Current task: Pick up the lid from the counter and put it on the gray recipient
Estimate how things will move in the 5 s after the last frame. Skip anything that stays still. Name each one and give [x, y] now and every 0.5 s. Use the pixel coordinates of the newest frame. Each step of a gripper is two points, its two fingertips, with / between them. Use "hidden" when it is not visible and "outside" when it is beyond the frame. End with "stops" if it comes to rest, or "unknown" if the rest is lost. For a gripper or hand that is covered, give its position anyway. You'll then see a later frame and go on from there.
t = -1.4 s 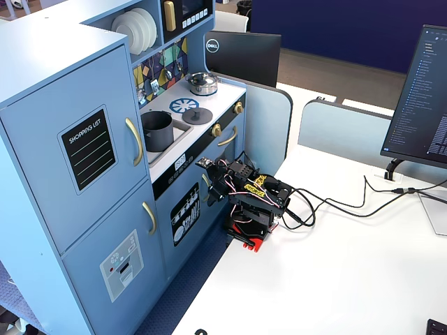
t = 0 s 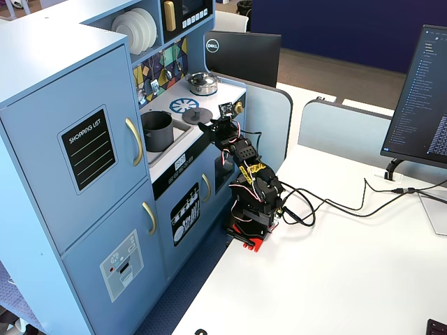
gray round lid: [197, 116] [197, 116] [197, 116] [197, 116] [197, 114] [188, 107] [169, 104] [155, 114] [155, 117] stops
black robot gripper: [198, 124]/[201, 124] [193, 121]/[202, 119] [190, 118]/[202, 115] [190, 115]/[201, 112] [192, 111]/[198, 110] [184, 104]/[189, 102] [165, 102]/[169, 100] [150, 113]/[154, 109] [150, 116]/[154, 111] [150, 119]/[154, 113] [161, 134]/[165, 128]

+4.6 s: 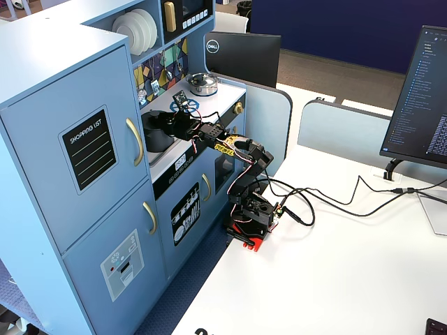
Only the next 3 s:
black robot gripper: [149, 120]/[154, 114] [164, 137]/[167, 132] [178, 154]/[181, 151] [193, 171]/[195, 169] [205, 201]/[204, 197] [208, 206]/[207, 203] [207, 207]/[206, 204]

